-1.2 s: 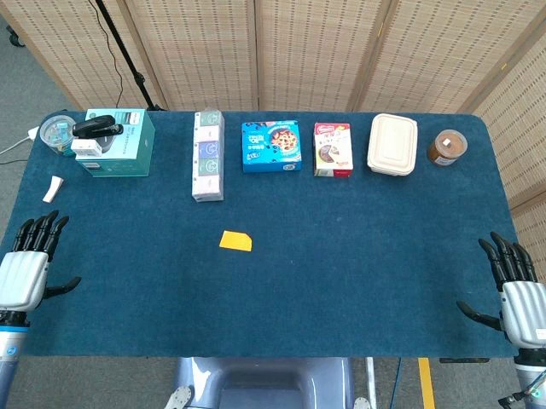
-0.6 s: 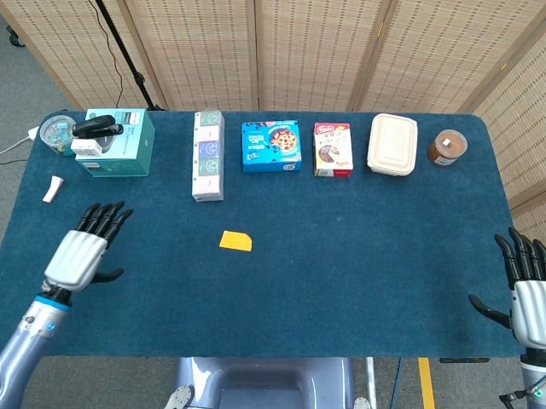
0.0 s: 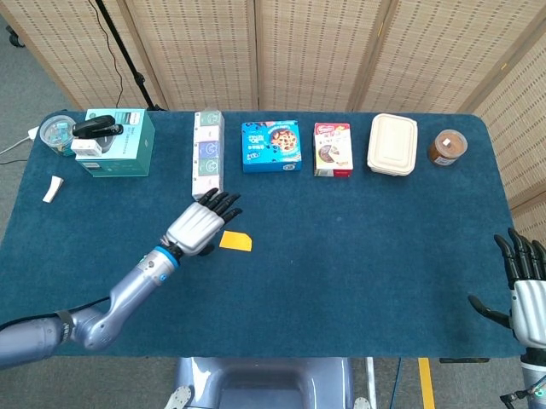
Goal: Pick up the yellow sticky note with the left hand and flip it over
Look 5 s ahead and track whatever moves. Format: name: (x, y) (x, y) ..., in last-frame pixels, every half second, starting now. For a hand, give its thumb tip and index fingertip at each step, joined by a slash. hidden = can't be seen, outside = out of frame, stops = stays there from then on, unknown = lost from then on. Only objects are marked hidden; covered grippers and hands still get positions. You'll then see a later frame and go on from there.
left robot hand: (213, 247)/(241, 210) (241, 248)/(261, 222) (245, 246)/(260, 227) (250, 244)/(263, 228) (250, 242)/(262, 228) (250, 242)/(261, 229) (249, 240)/(259, 229) (248, 239)/(257, 228) (248, 239)/(257, 230) stops

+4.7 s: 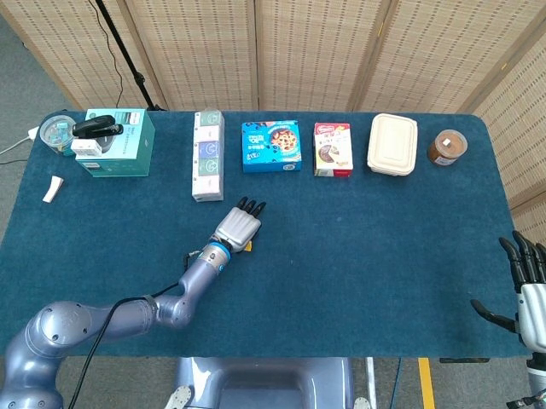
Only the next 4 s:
yellow sticky note: (236, 241) (236, 241) (236, 241) (234, 241) (226, 240) (211, 237) (196, 231) (201, 233) (205, 239)
left robot hand: (248, 239)/(256, 232) (248, 239)/(255, 233) (247, 239)/(253, 233) (242, 237)/(247, 232) (227, 234)/(232, 230) (204, 233)/(208, 228) (189, 232)/(193, 226) (188, 241)/(205, 213) (168, 249)/(186, 200)

